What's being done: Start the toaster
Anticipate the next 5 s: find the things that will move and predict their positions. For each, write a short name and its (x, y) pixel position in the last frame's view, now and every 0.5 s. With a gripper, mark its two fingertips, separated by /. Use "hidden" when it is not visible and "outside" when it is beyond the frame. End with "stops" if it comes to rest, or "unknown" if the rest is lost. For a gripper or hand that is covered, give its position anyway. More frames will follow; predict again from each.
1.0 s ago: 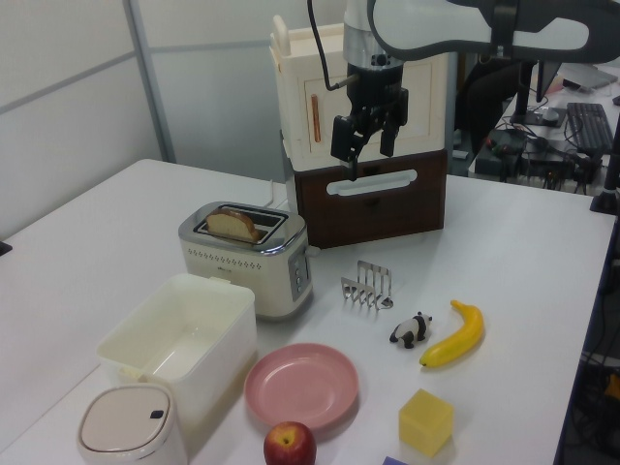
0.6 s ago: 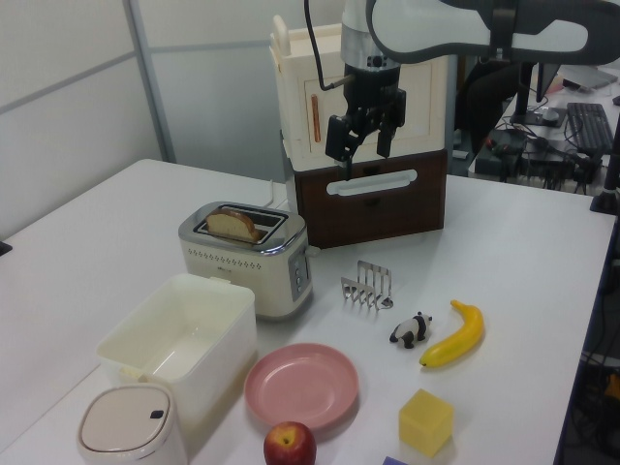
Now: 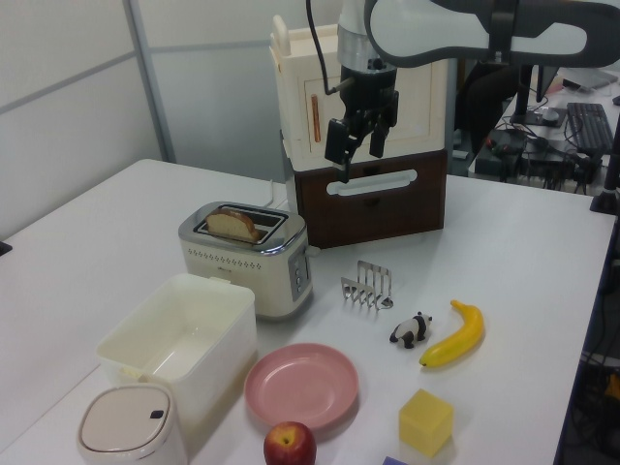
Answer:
toaster lever: (313, 251) (313, 251) (313, 251) (313, 251) (313, 251) (313, 251) (313, 251) (313, 255) (314, 269) (314, 276) (314, 270)
slice of bread: (232, 229) (232, 229) (232, 229) (232, 229) (232, 229) (232, 229) (232, 229) (233, 232) (236, 241) stops
gripper: (375, 156)/(343, 179) (370, 167)/(346, 182) (358, 200)/(357, 200) (337, 221)/(337, 222) (327, 237)/(327, 237) (320, 239)/(320, 239) (316, 242)/(315, 242) (316, 248)/(316, 248) (317, 261)/(317, 261) (318, 270)/(318, 271) (316, 265)/(316, 265)

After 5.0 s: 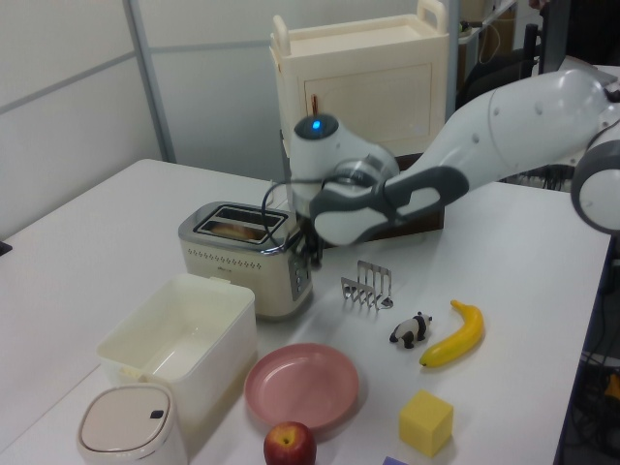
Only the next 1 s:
toaster lever: (314, 269) (313, 253) (313, 251)
slice of bread: (235, 241) (233, 230) (232, 229)
gripper: (316, 261)/(316, 261) (335, 186)/(333, 187) (350, 163)/(339, 170)

